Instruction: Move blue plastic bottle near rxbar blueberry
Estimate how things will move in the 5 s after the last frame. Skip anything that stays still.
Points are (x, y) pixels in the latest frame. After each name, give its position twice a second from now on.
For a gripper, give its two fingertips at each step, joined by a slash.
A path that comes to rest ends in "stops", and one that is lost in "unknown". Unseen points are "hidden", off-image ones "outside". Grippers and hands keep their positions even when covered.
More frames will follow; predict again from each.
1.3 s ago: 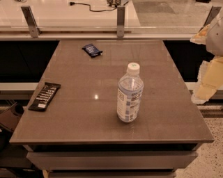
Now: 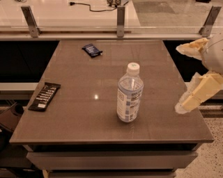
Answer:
clear plastic water bottle: (130, 94) (130, 94) (130, 94) (130, 94) (130, 94) (130, 94) (130, 93) (129, 93) (128, 93) (131, 69) (137, 40)
robot gripper: (177, 110)/(177, 49) (156, 109)/(158, 50) (140, 110)/(142, 52) (130, 114)/(132, 59) (125, 118)/(128, 67) (122, 115)/(125, 72) (117, 106)/(121, 83) (116, 104)/(120, 84) (115, 103)/(119, 84) (117, 79)/(122, 63) (122, 48)/(126, 35)

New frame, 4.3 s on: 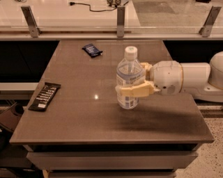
clear plastic water bottle: (130, 79) (135, 50) (136, 28) (135, 9) (132, 8) (128, 14) (123, 23) (118, 30) (116, 33) (114, 36) (114, 36)
robot gripper: (116, 89)/(121, 72) (120, 58)/(125, 44) (121, 35)/(126, 23) (121, 16)/(125, 6) (120, 11)/(123, 3) (117, 17)/(121, 9) (113, 26)/(116, 18) (108, 33)/(111, 25) (105, 36)/(109, 29) (104, 39)/(108, 31) (103, 39)/(107, 32)

